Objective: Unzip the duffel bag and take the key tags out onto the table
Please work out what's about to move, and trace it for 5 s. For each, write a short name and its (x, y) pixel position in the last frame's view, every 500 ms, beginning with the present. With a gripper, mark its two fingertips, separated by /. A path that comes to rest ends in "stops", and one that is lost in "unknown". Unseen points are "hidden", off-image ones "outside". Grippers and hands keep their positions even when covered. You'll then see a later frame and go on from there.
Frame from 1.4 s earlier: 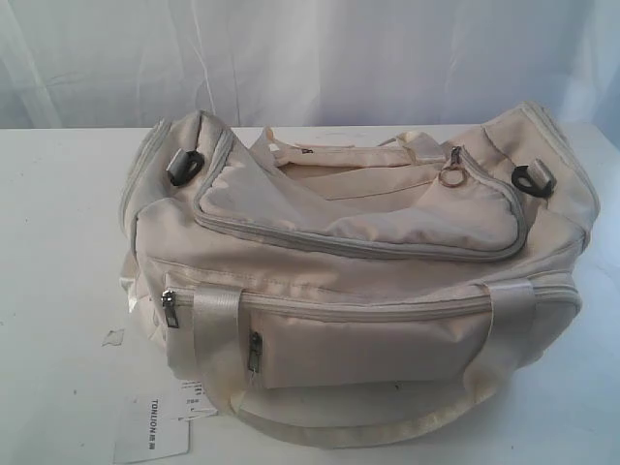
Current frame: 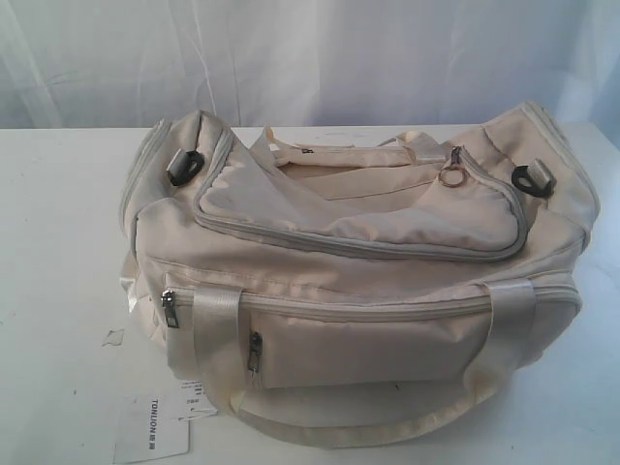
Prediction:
left gripper: outside outside outside outside outside outside outside outside (207, 323)/(198, 318) (215, 325)/(205, 320) (226, 326)/(217, 321)
right gripper: outside outside outside outside outside outside outside outside (572, 127)/(596, 126) (530, 131)/(579, 124) (502, 140)/(558, 133)

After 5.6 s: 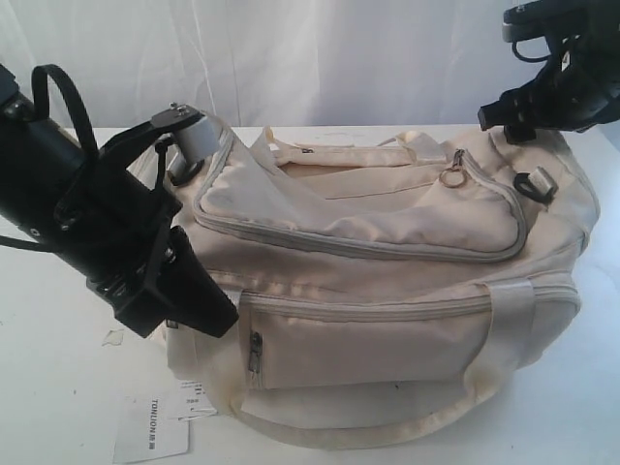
left gripper: (229, 327)/(219, 323) (336, 160)/(332, 151) (441, 165)/(444, 156) (450, 203)/(476, 190) (459, 212)/(477, 202) (482, 196)/(478, 189) (490, 177)/(483, 162) (489, 173)/(476, 139) (513, 198)/(492, 165) (508, 196)/(503, 190) (504, 209)/(495, 188)
right gripper: (515, 141)/(541, 137) (530, 150)/(545, 145) (532, 154)/(544, 148) (527, 149)/(539, 144) stops

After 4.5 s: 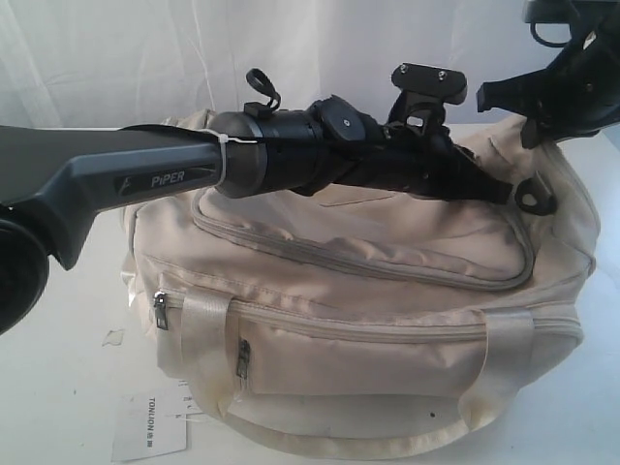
left gripper: (508, 196)/(503, 190) (504, 209)/(495, 188) (501, 223)/(488, 186) (500, 231)/(484, 184) (508, 221)/(489, 184) (504, 220)/(498, 213) (498, 205)/(492, 199) (509, 205)/(502, 199) (519, 212)/(512, 205) (531, 207)/(523, 202) (540, 205)/(532, 201)

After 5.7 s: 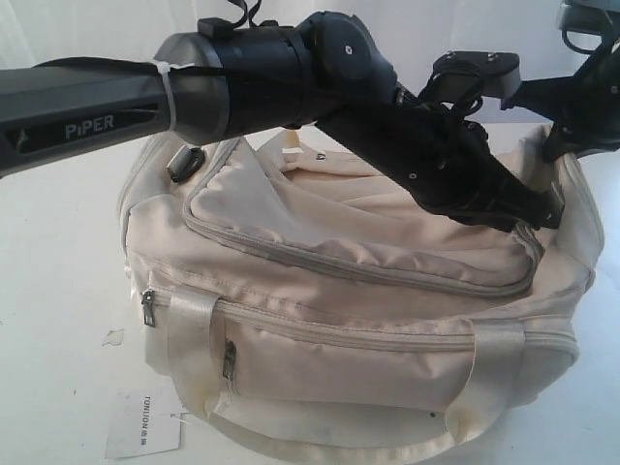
left gripper: (546, 218)/(539, 213) (554, 231)/(546, 226) (558, 239)/(550, 233) (559, 241)/(551, 235) (559, 241)/(551, 235) (560, 232)/(552, 226) (567, 237)/(558, 231) (581, 283)/(568, 277) (558, 318)/(542, 310) (467, 328)/(455, 319) (355, 299)/(346, 290)
right gripper: (547, 160)/(559, 154) (559, 148)/(600, 150) (544, 124)/(594, 131) (530, 136)/(578, 139) (524, 164)/(575, 159) (522, 174)/(560, 167) (535, 180)/(547, 175) (545, 183)/(555, 178) (548, 183)/(558, 178) stops

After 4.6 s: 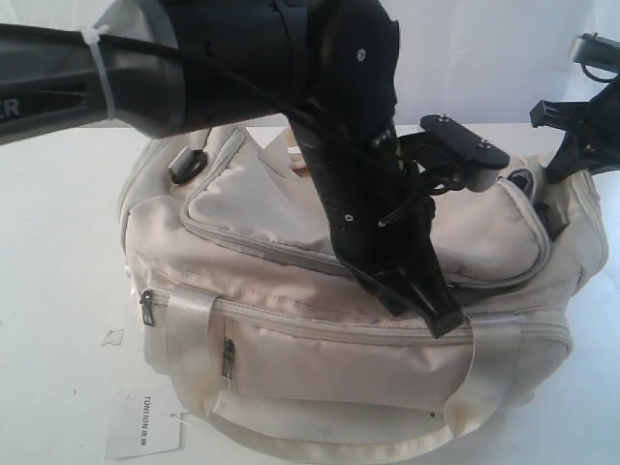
left gripper: (448, 328)/(437, 319) (332, 291)/(323, 283) (216, 262)/(209, 253) (126, 247)/(120, 237) (134, 265)/(130, 256) (125, 253)/(123, 243) (113, 241)/(117, 229) (106, 236)/(114, 222) (118, 226)/(123, 214) (143, 207)/(145, 197) (170, 189)/(169, 180)
right gripper: (551, 180)/(561, 175) (551, 180)/(561, 175) (551, 180)/(561, 175) (554, 162)/(564, 157) (570, 73)/(582, 68) (373, 134)/(398, 129) (264, 219)/(307, 214) (242, 285)/(256, 263) (239, 301)/(232, 271) (232, 297)/(234, 278) (225, 293)/(234, 280)

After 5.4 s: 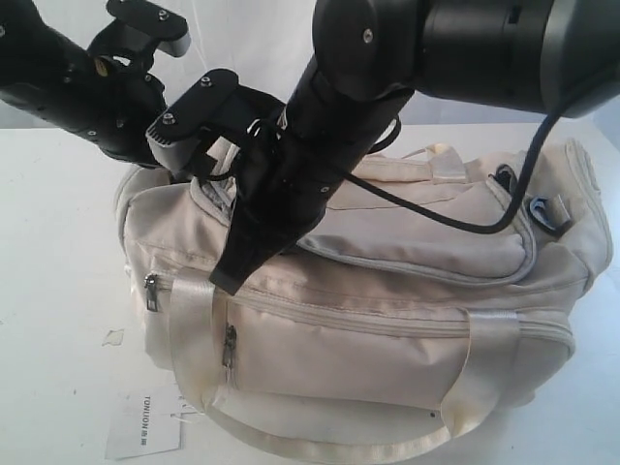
left gripper: (190, 175)/(189, 168) (157, 178)/(158, 169) (153, 175)/(154, 167) (150, 172)/(153, 163) (148, 170)/(151, 161) (150, 168)/(154, 159) (156, 168)/(160, 160) (192, 172)/(194, 164) (211, 170)/(214, 162) (218, 168)/(222, 159) (224, 169)/(228, 160)
right gripper: (221, 288)/(231, 275) (218, 288)/(228, 276) (222, 293)/(225, 259) (227, 298)/(222, 241) (238, 308)/(227, 230) (250, 353)/(296, 165) (251, 375)/(320, 153) (253, 393)/(322, 173) (252, 399)/(321, 178) stops

